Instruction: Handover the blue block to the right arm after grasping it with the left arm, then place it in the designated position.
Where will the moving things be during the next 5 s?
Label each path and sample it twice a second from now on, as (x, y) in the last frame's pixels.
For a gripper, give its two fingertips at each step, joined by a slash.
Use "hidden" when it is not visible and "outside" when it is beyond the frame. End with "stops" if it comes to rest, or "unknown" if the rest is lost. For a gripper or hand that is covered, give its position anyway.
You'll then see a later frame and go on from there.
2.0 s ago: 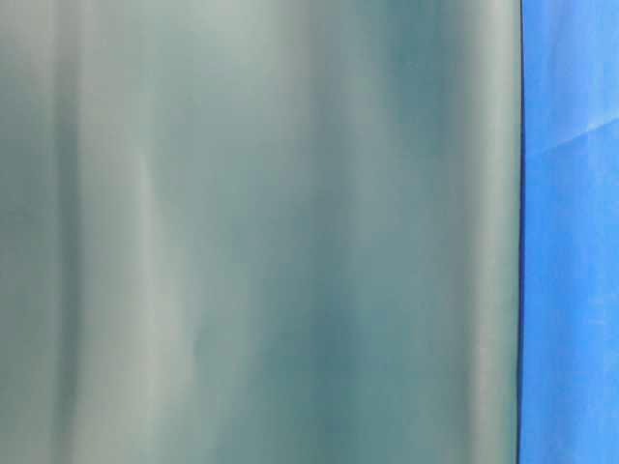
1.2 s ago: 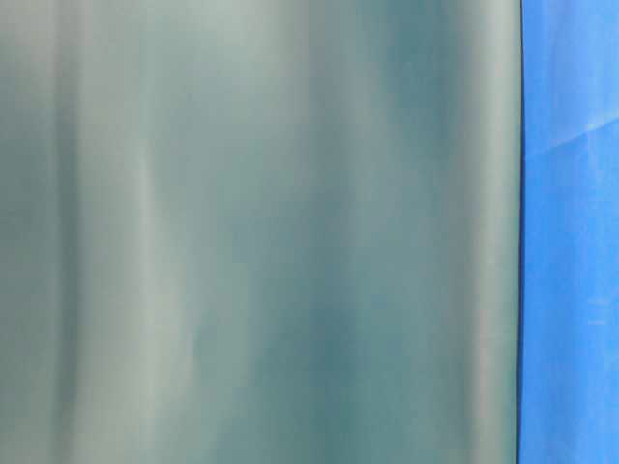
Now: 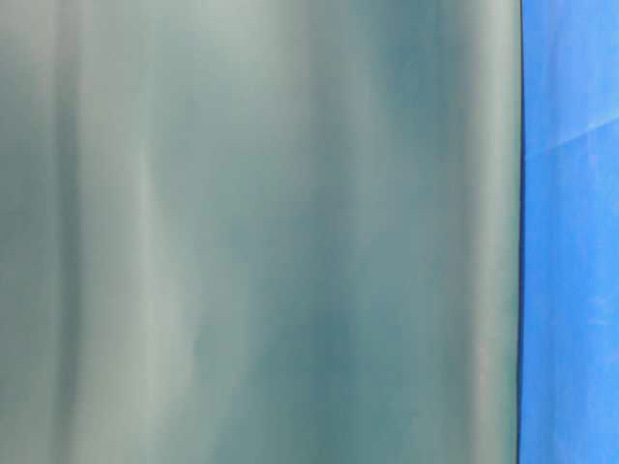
left gripper: outside outside (231, 304)/(254, 295) (272, 313)/(286, 298) (313, 322)/(318, 302) (344, 326)/(342, 304) (354, 326)/(350, 304) (355, 327)/(351, 305) (359, 327)/(355, 306) (445, 333)/(425, 310) outside

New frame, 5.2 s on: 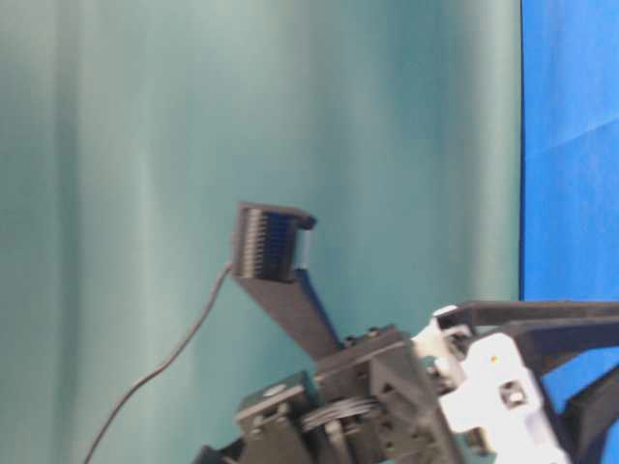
blue block: hidden hidden hidden hidden hidden hidden hidden (259, 356) (256, 356) (258, 354) (240, 339)
left gripper: outside outside outside outside outside outside outside (300, 355)/(306, 344) (297, 356)/(303, 344) (299, 350)/(305, 340) (274, 326)/(285, 316)

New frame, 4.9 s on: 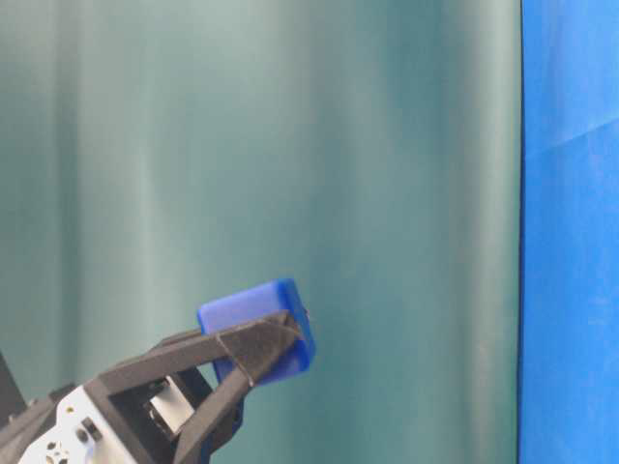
blue block: (257, 335) (180, 354) (135, 369) (123, 372) (121, 371) (120, 371) (120, 371) (120, 371) (120, 371) (119, 371) (110, 372)
left gripper: (295, 324)/(303, 315) (201, 332)/(222, 320) (150, 345)/(175, 329) (135, 347)/(163, 331) (132, 346)/(161, 331) (132, 346)/(161, 331) (131, 346)/(161, 331) (131, 346)/(161, 331) (130, 346)/(160, 331) (130, 346)/(160, 331) (123, 347)/(153, 333)
right gripper: outside outside outside outside outside outside outside outside outside (160, 212)/(46, 233) (164, 315)/(46, 332)

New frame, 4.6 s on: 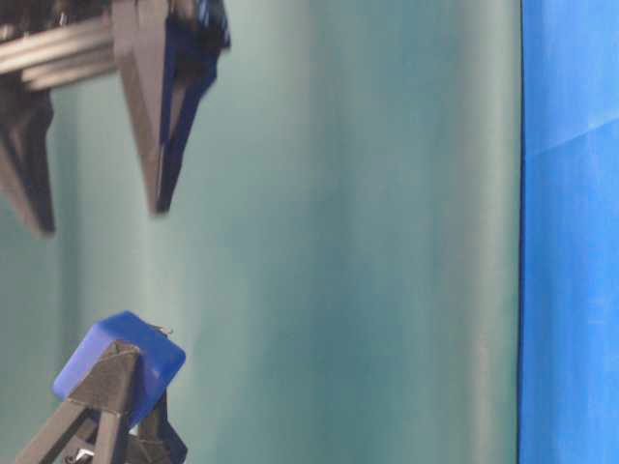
blue block: (119, 371) (108, 372) (101, 372) (98, 373) (98, 371) (98, 368) (97, 339) (90, 207) (84, 165) (94, 155) (103, 145)
left gripper: (130, 346)/(160, 331) (122, 347)/(152, 334) (117, 349)/(148, 336) (115, 350)/(147, 337) (115, 355)/(151, 339) (115, 363)/(159, 343) (112, 378)/(161, 352) (94, 422)/(146, 389) (79, 431)/(133, 396) stops
right gripper: (160, 212)/(46, 233) (164, 336)/(46, 352) (165, 394)/(46, 408) (161, 399)/(48, 412) (159, 397)/(53, 411) (159, 394)/(58, 409) (158, 364)/(61, 380) (151, 226)/(56, 249) (143, 187)/(53, 210) (125, 178)/(72, 185) (107, 170)/(90, 160)

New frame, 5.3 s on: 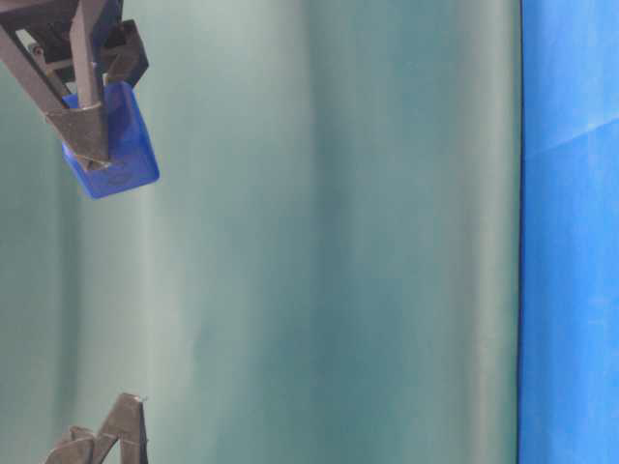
blue block: (108, 139) (112, 139) (120, 137) (168, 112) (214, 84) (273, 108) hidden hidden hidden hidden hidden
right gripper: (97, 165)/(101, 146) (102, 165)/(105, 145) (112, 164)/(113, 143) (168, 138)/(158, 123) (220, 109)/(200, 99) (289, 136)/(259, 128) outside outside outside outside outside

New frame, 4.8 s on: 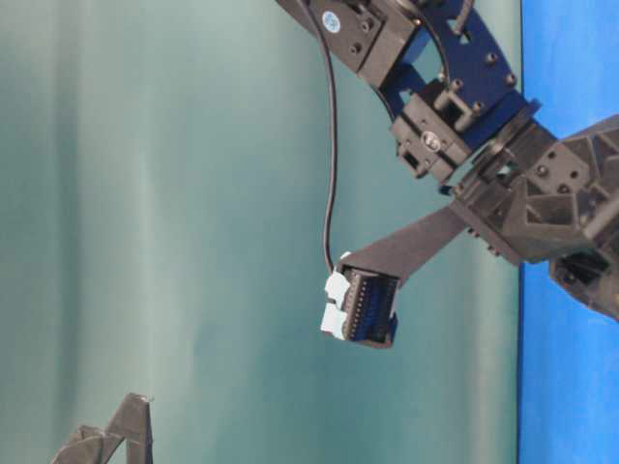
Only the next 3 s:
right gripper: outside outside outside outside (339, 186)/(332, 179) (216, 88)/(185, 78) (196, 73)/(163, 58)

